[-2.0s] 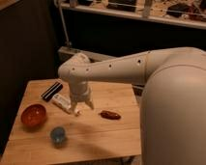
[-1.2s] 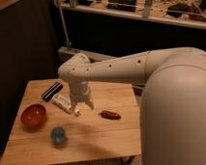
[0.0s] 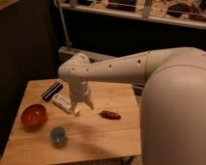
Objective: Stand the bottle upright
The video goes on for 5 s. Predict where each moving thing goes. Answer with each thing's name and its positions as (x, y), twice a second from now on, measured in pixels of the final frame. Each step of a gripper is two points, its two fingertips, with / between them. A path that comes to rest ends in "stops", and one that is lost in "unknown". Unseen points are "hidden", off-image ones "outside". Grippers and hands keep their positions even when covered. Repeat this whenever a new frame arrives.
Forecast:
robot's right gripper: (73, 109)/(93, 107) (74, 109)/(93, 105) (73, 112)/(89, 101) (72, 108)/(83, 95) (75, 105)/(85, 91) (75, 110)/(88, 98) (69, 118)/(82, 105) (71, 114)/(83, 101) (71, 114)/(82, 102) stops

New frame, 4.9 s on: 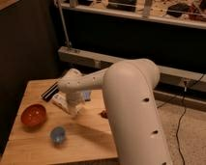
clear bottle with white label: (65, 105) (65, 105) (65, 105) (65, 105) (66, 103) (66, 101) (67, 99) (67, 98) stops
robot's right gripper: (69, 114)/(81, 102) (70, 116)/(82, 104) (70, 116)/(81, 105) (71, 117)/(80, 107) (71, 116)/(79, 107) (74, 113)/(77, 109) (74, 109)/(78, 105) (74, 107)/(78, 102) (73, 106)/(77, 102) (72, 106)/(76, 101) (69, 103)/(73, 99)

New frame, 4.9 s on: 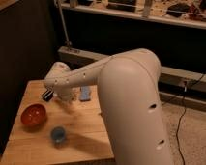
clear bottle with white label: (66, 97) (66, 97) (66, 98) (67, 101) (68, 102) (69, 102) (69, 102) (69, 103) (70, 104) (71, 106) (72, 108)
robot's right gripper: (69, 104)/(74, 99) (69, 103)/(73, 98) (71, 104)/(76, 99) (71, 106)/(75, 101) (70, 107)/(75, 103) (70, 105)/(75, 101) (69, 104)/(75, 100) (69, 105)/(75, 101) (72, 107)/(77, 102) (73, 109)/(78, 104) (74, 111)/(80, 106)

